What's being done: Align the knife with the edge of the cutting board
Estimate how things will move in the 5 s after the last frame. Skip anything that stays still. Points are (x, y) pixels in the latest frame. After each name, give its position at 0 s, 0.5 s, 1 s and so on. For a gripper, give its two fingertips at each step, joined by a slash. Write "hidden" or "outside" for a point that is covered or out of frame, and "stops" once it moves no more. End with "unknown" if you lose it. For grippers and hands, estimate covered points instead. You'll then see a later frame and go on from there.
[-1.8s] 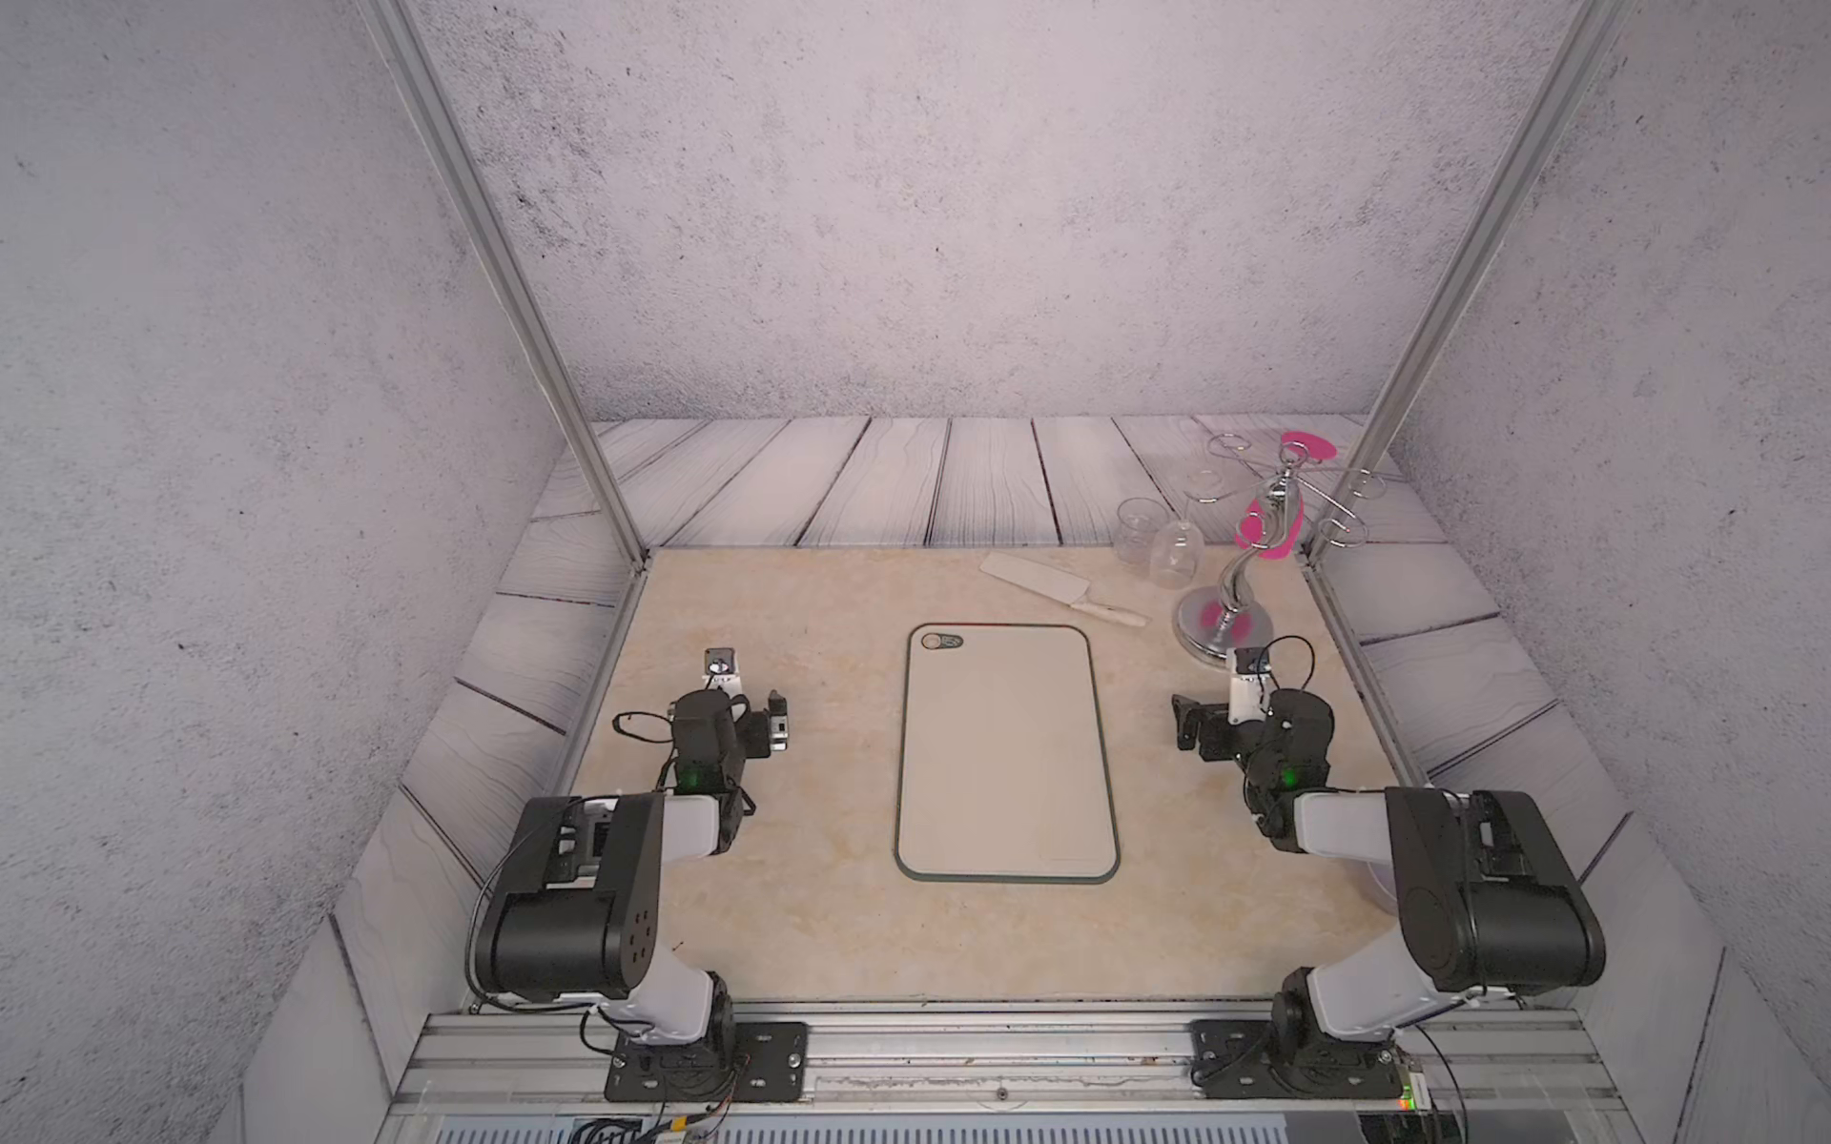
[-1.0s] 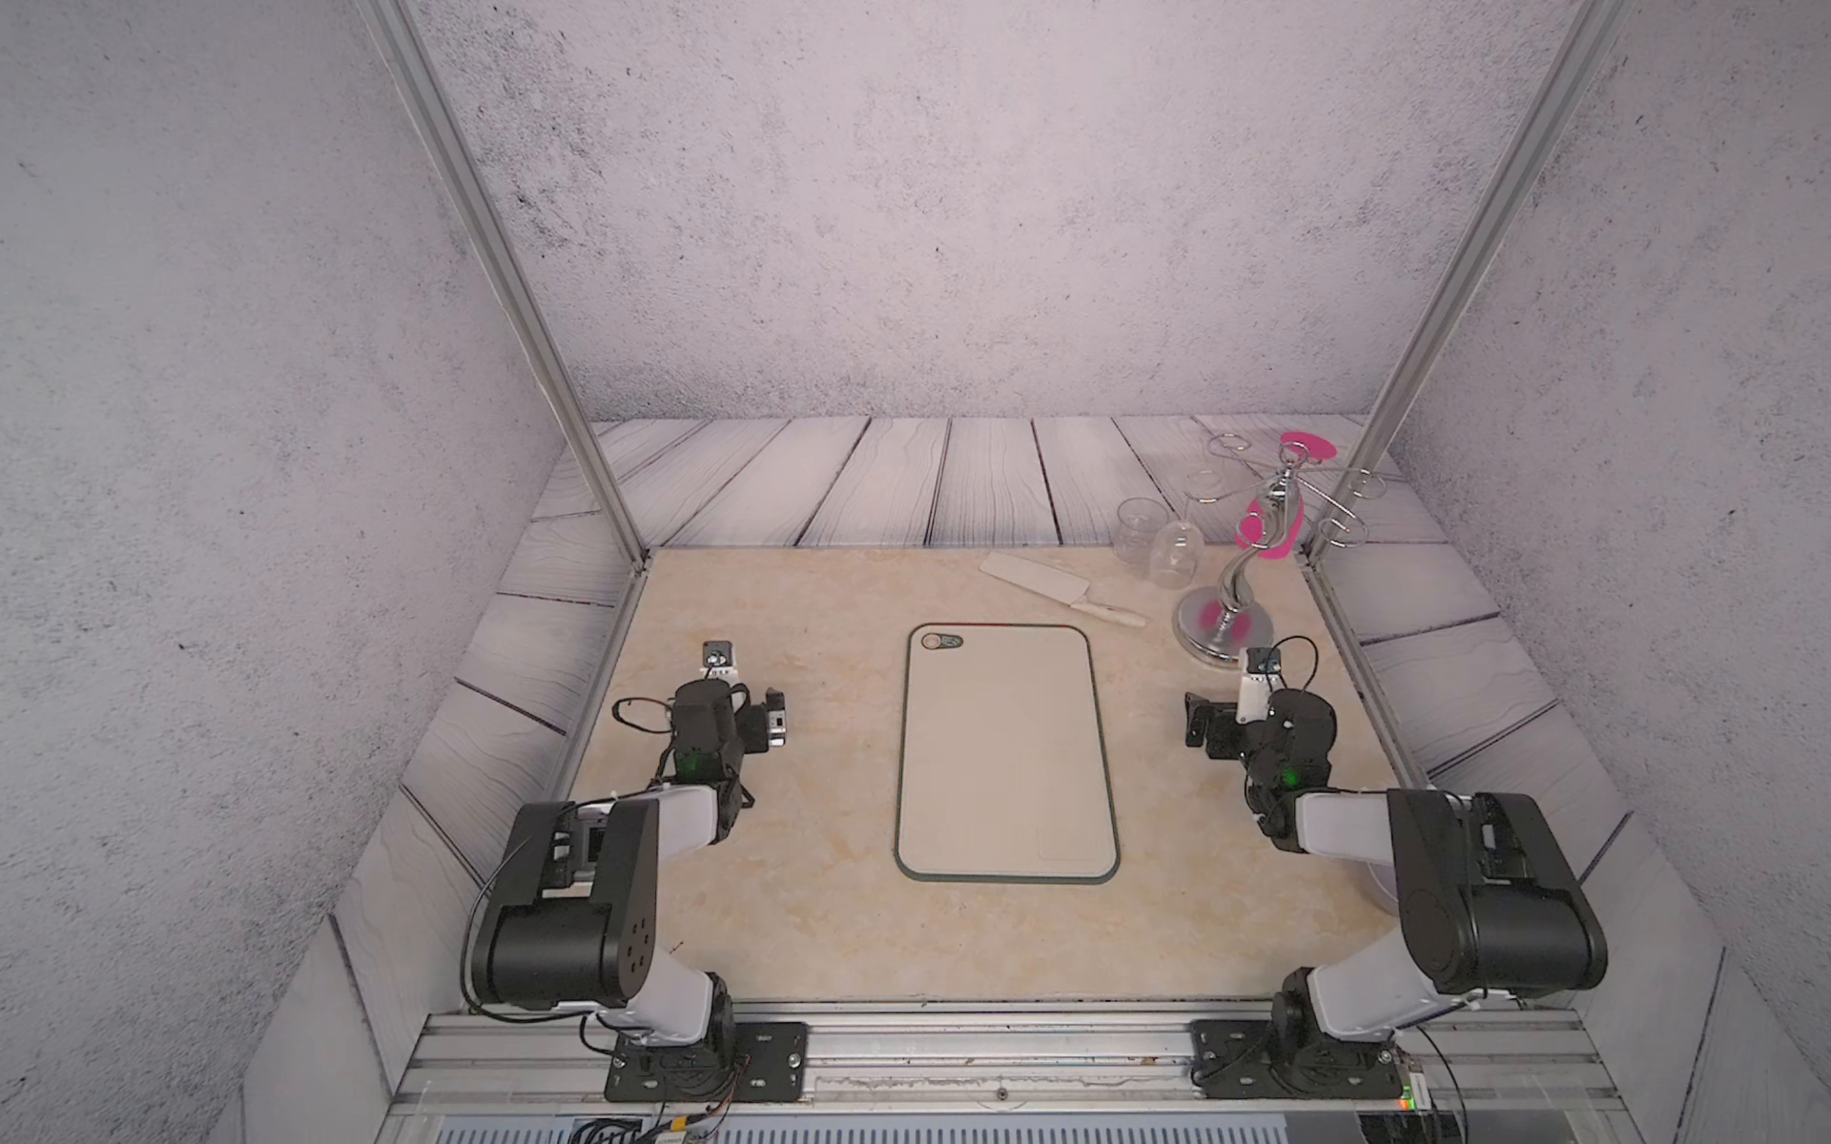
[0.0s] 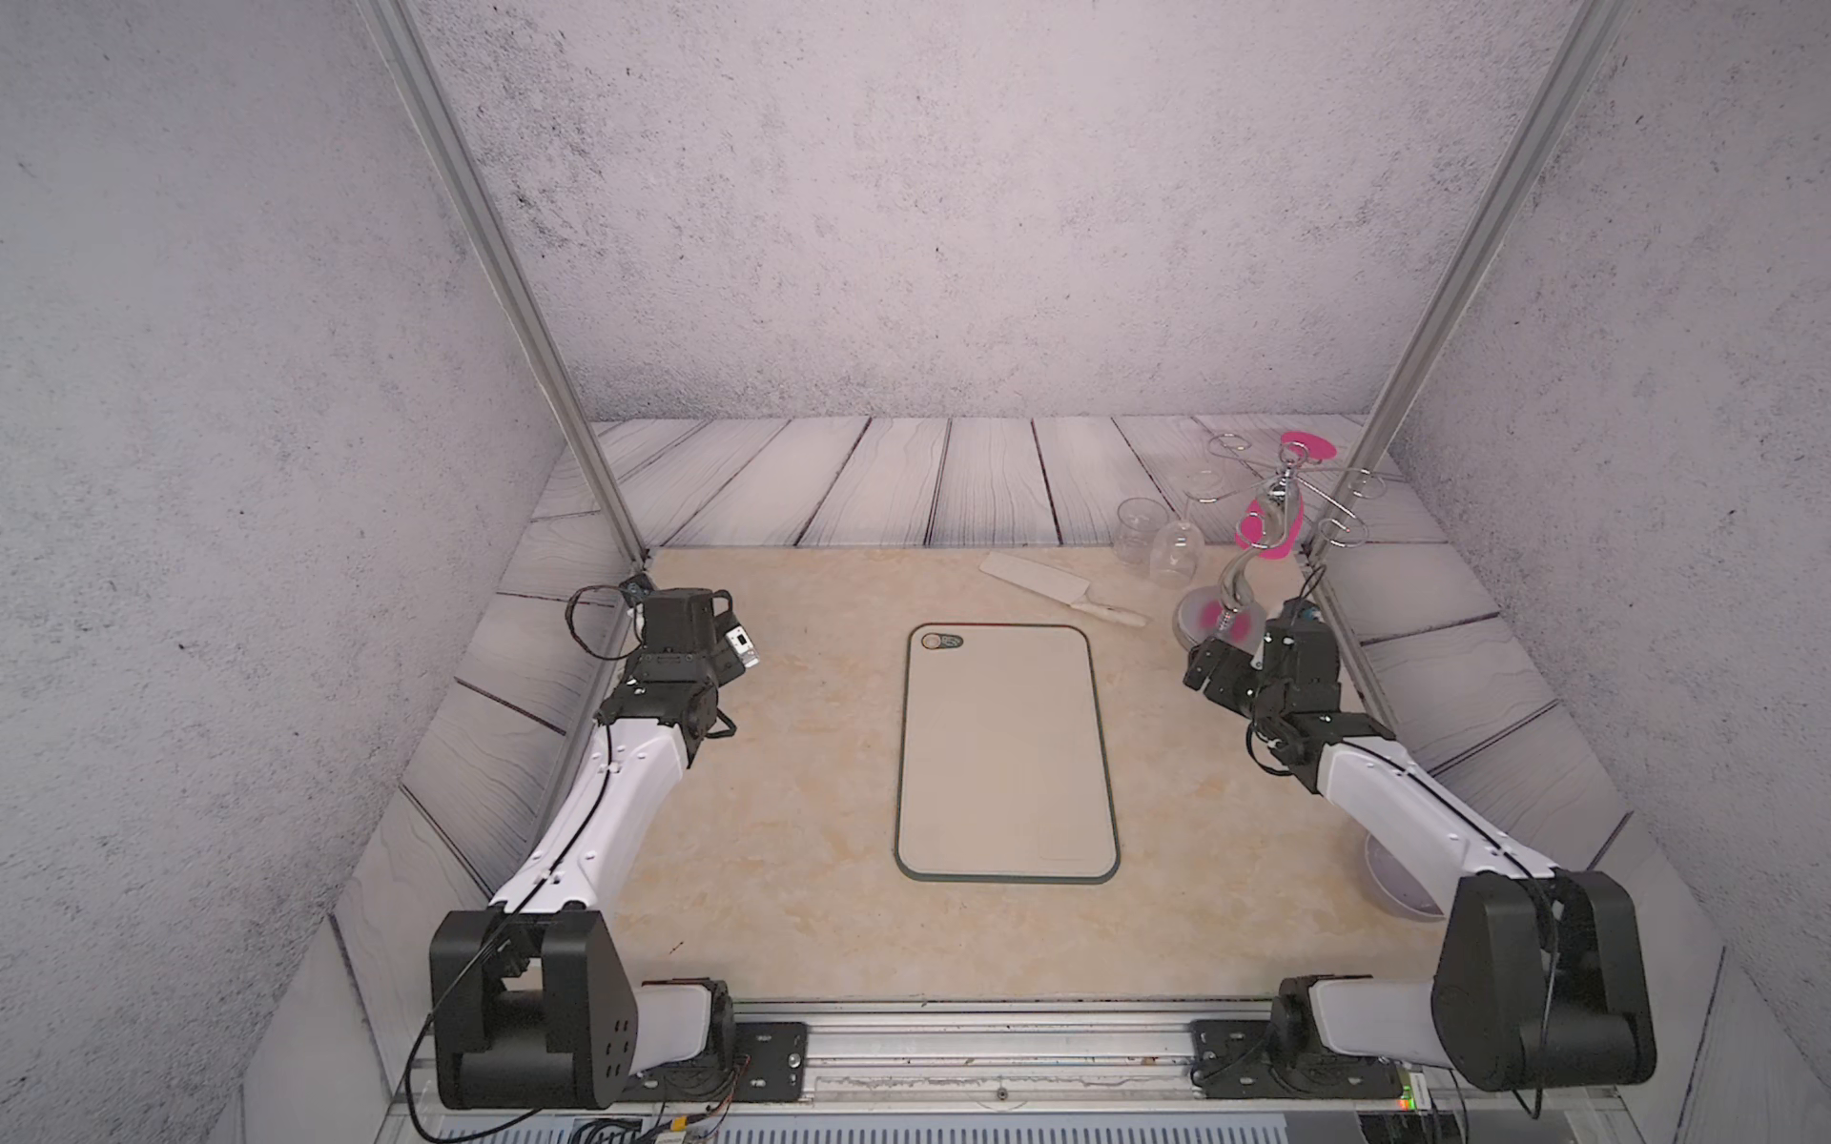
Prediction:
beige cutting board with green rim: (1007, 749) (1007, 749) (960, 766) (913, 784) (902, 792) (913, 785) (937, 767) (961, 749) (961, 749) (961, 753) (945, 776)
robot's left gripper: (658, 671)/(726, 633) (747, 719)/(818, 696) (754, 746)/(827, 723) (773, 800)/(845, 776) (777, 869)/(849, 840) (831, 891)/(904, 873) (941, 831)/(1015, 835) (852, 702)/(922, 697) (827, 652)/(887, 640) (832, 674)/(888, 655) (799, 751)/(858, 721)
robot's right gripper: (1195, 654)/(1260, 685) (1095, 667)/(1154, 684) (1023, 658)/(1079, 666) (916, 688)/(971, 678) (937, 711)/(994, 699) (969, 718)/(1031, 708) (1103, 706)/(1175, 716) (1114, 772)/(1181, 794) (1064, 796)/(1124, 824) (1045, 786)/(1103, 812) (1040, 767)/(1101, 785)

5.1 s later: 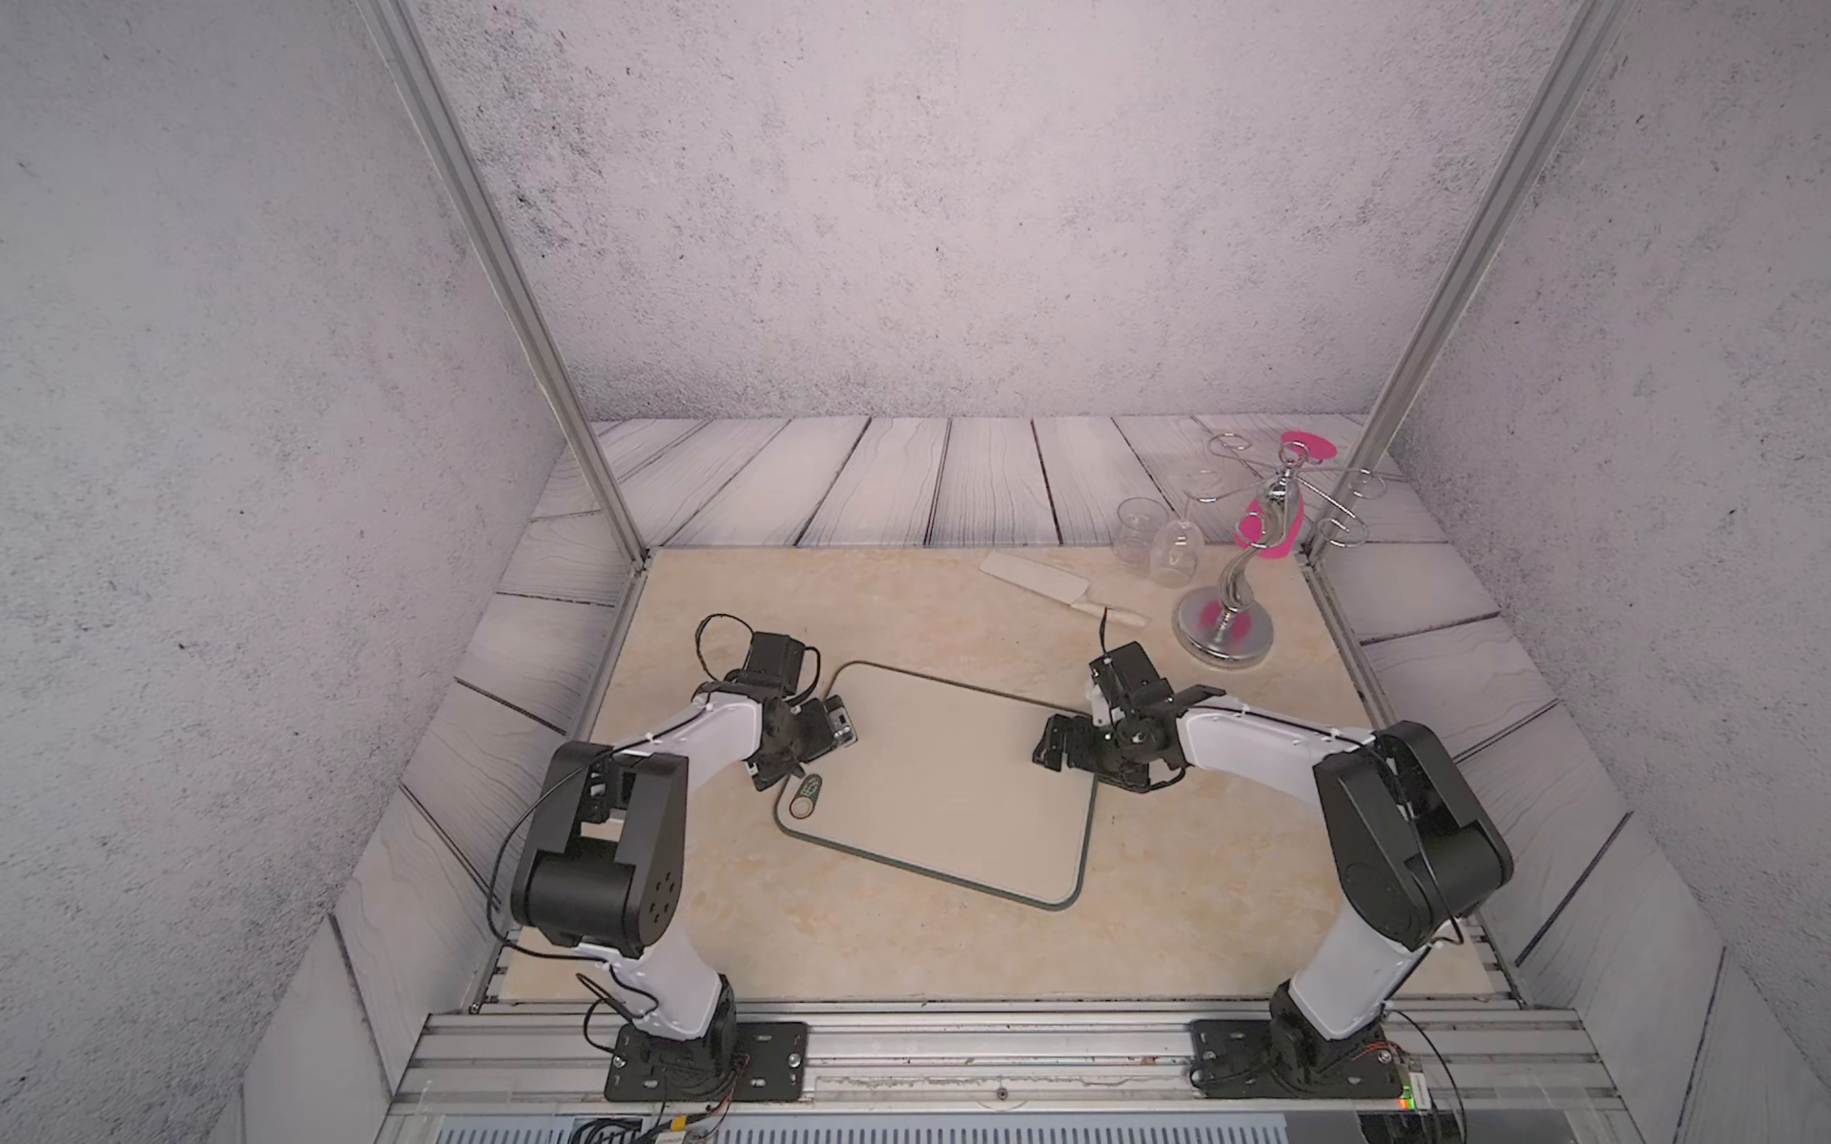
robot's left gripper: (791, 768)/(851, 736) (774, 785)/(836, 754) (772, 785)/(835, 754) (770, 790)/(833, 758) (764, 756)/(829, 727) (762, 716)/(832, 688) (767, 736)/(838, 711) stops
robot's right gripper: (1035, 759)/(1095, 776) (1011, 729)/(1069, 745) (1008, 726)/(1066, 739) (1003, 721)/(1061, 731) (1013, 701)/(1074, 705) (1050, 647)/(1115, 636) (1045, 611)/(1103, 598) (1053, 623)/(1109, 614) (1050, 616)/(1105, 606) (1048, 601)/(1103, 592) (1046, 602)/(1098, 596)

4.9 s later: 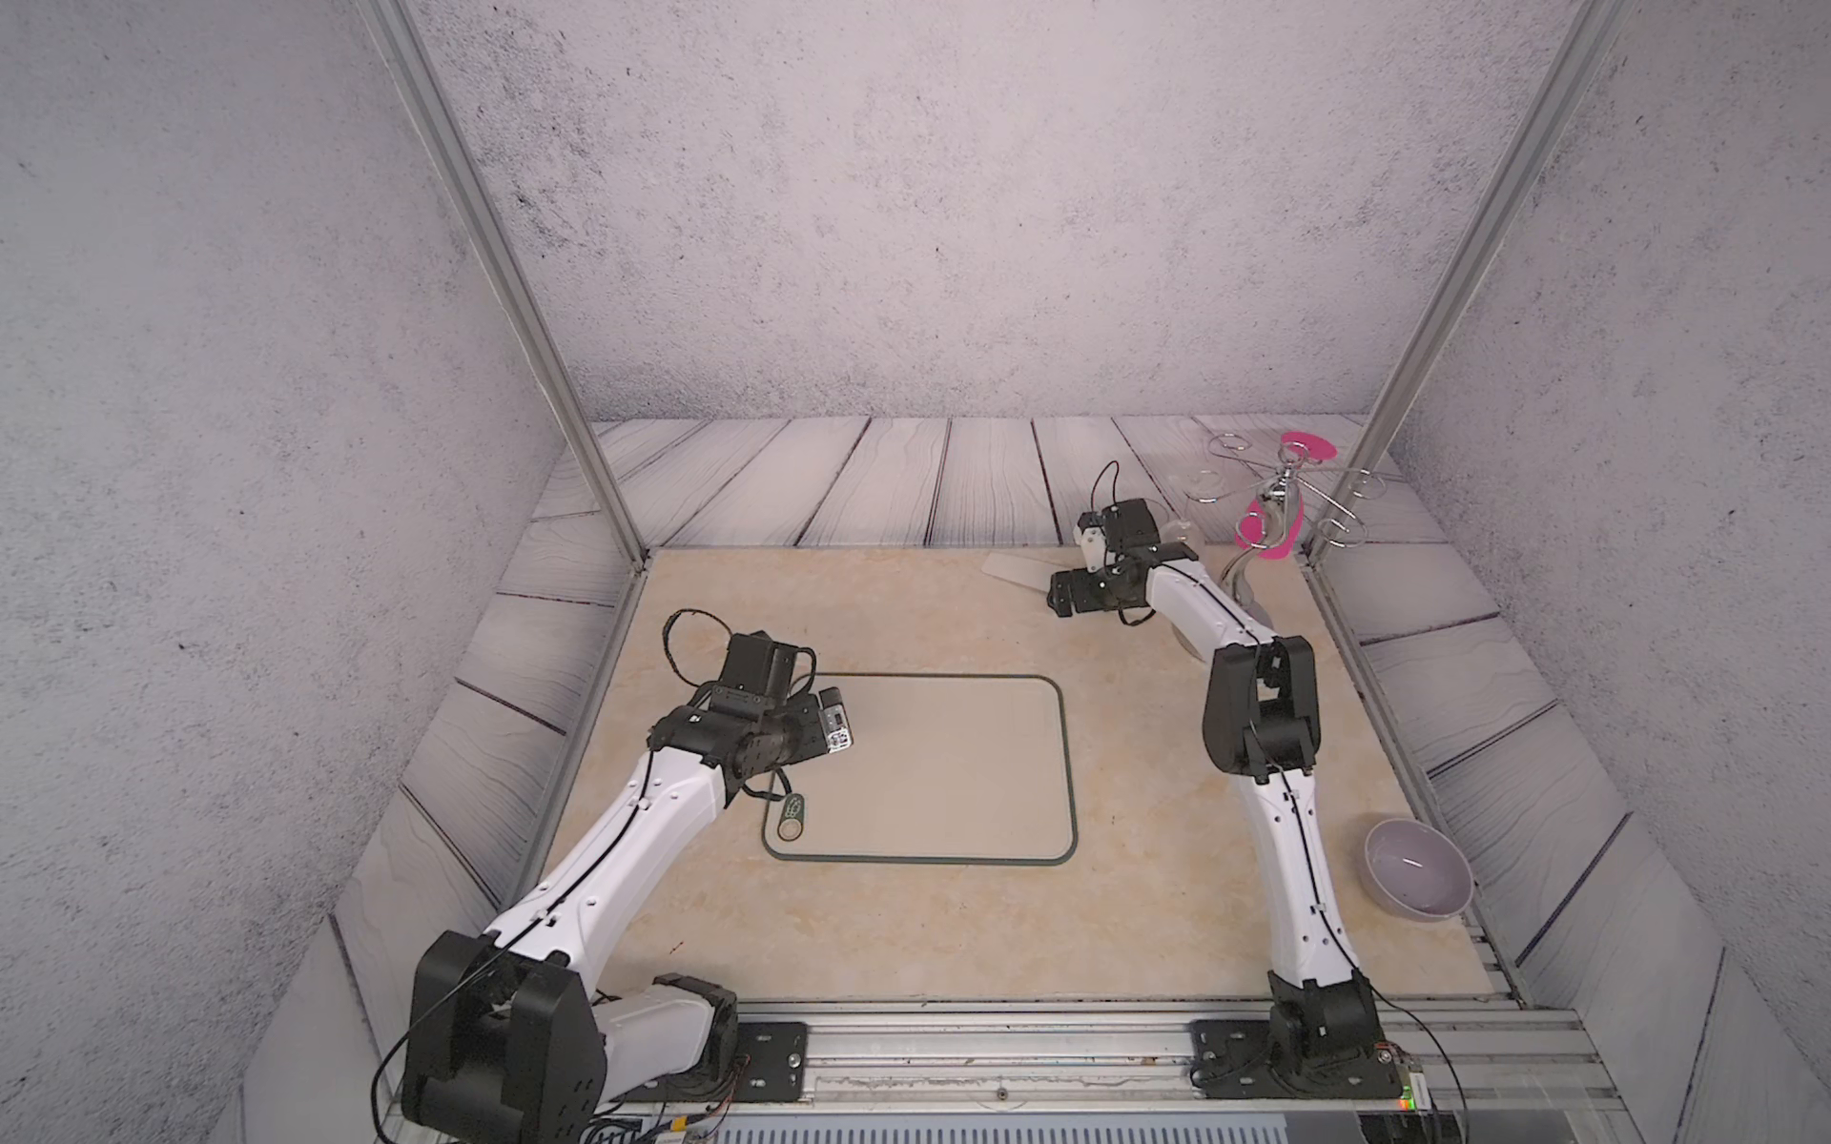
white knife: (1059, 589) (1054, 601) (1049, 613) (1054, 629) (1078, 667) (1097, 726) (1103, 754) stops
robot's left gripper: (771, 742)/(842, 720) (772, 752)/(842, 728) (769, 757)/(840, 732) (767, 762)/(838, 736) (774, 764)/(844, 739) (785, 763)/(853, 738) stops
robot's right gripper: (1046, 601)/(1099, 594) (1035, 626)/(1085, 618) (1041, 646)/(1078, 638) (1065, 665)/(1086, 660) (1083, 702)/(1097, 699) (1097, 782)/(1114, 780) (1093, 809)/(1137, 811) (1088, 792)/(1126, 794) (1098, 793)/(1109, 794) (1112, 793)/(1124, 793) (1090, 801)/(1102, 801)

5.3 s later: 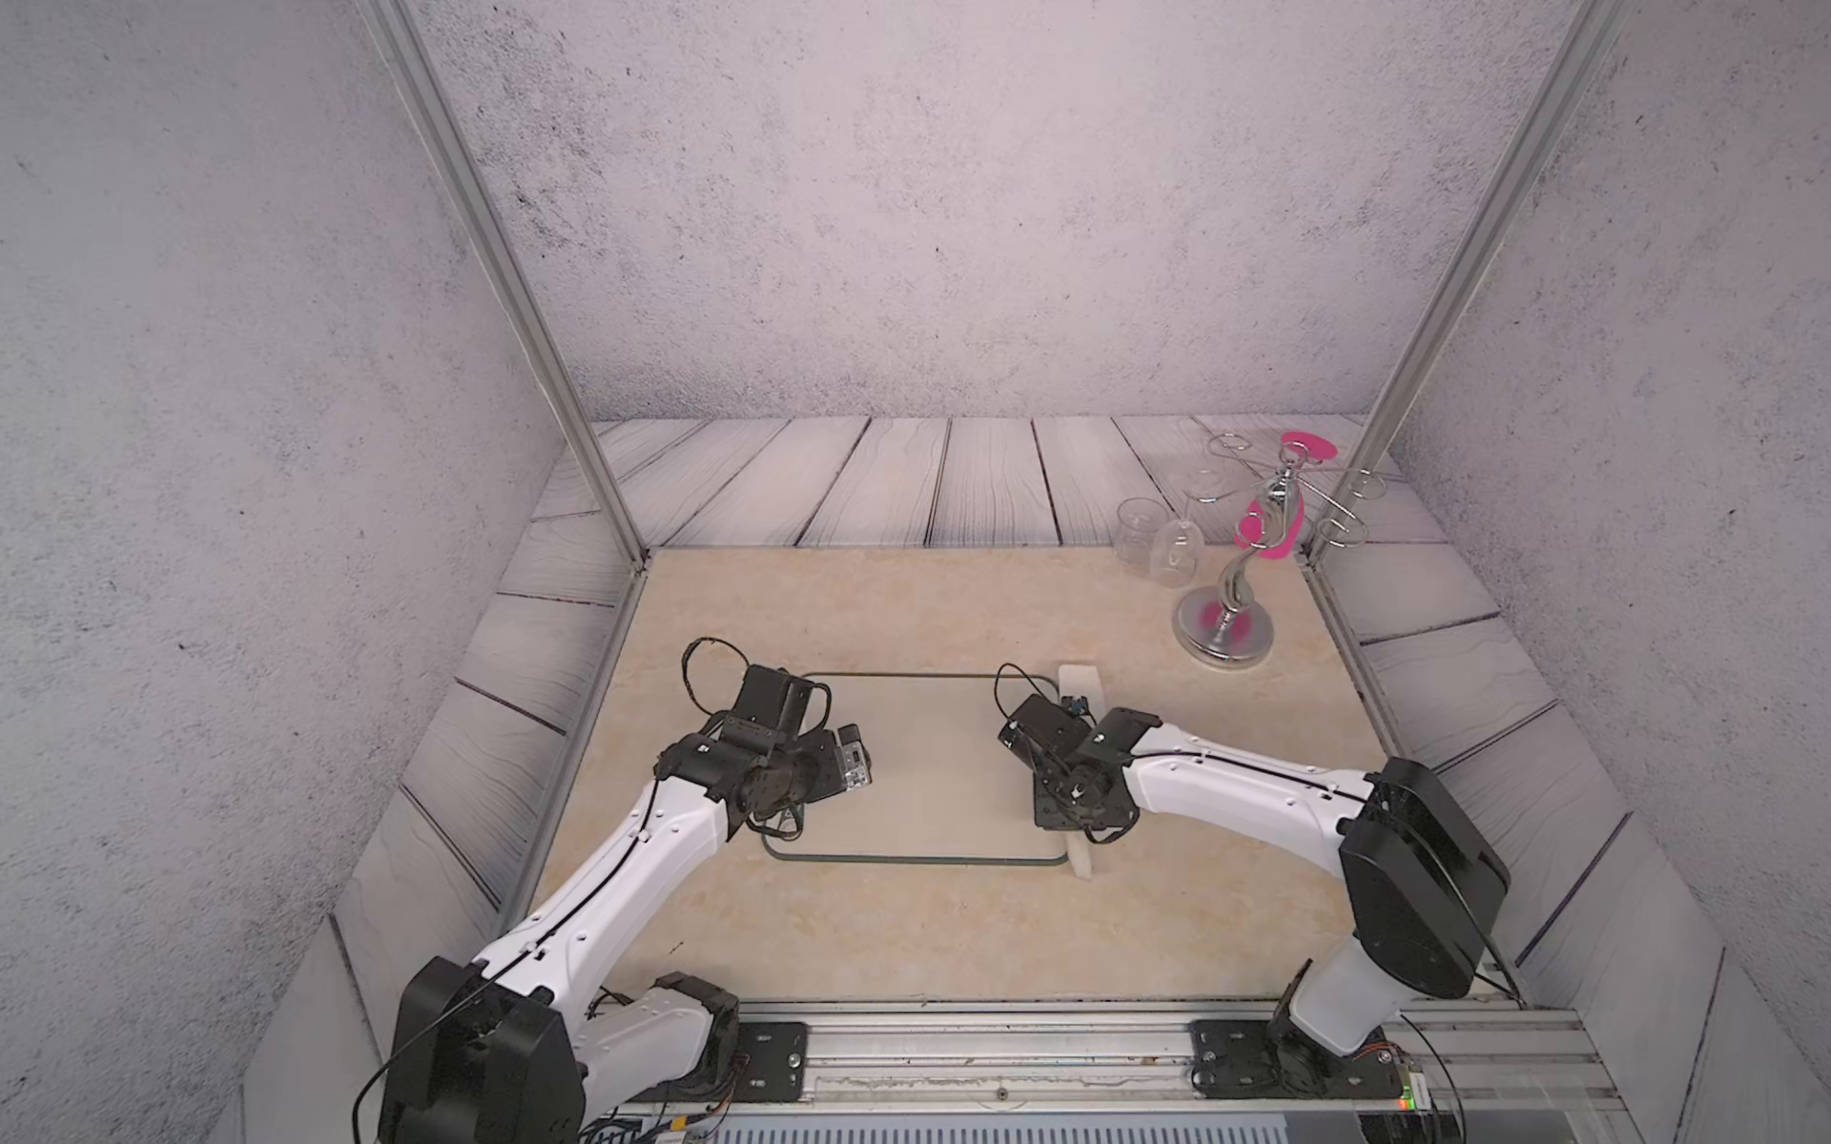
white knife: (1079, 764) (1057, 784) (1045, 780) stops
robot's left gripper: (798, 785)/(867, 761) (798, 788)/(869, 764) (791, 791)/(862, 767) (789, 791)/(862, 767) (789, 791)/(861, 768) (788, 791)/(861, 768) (788, 791)/(861, 768) (778, 759)/(853, 738) (728, 696)/(807, 679) (669, 711)/(743, 697) (668, 700)/(740, 686)
robot's right gripper: (1065, 808)/(1077, 808) (1044, 829)/(1056, 830) (1022, 820)/(1033, 821) (1017, 818)/(1028, 818) (1018, 816)/(1029, 817) (1013, 813)/(1039, 814) (1009, 813)/(1044, 814) (1013, 769)/(1089, 770) (1149, 703)/(1233, 710) (1234, 707)/(1313, 722) (1218, 688)/(1294, 702)

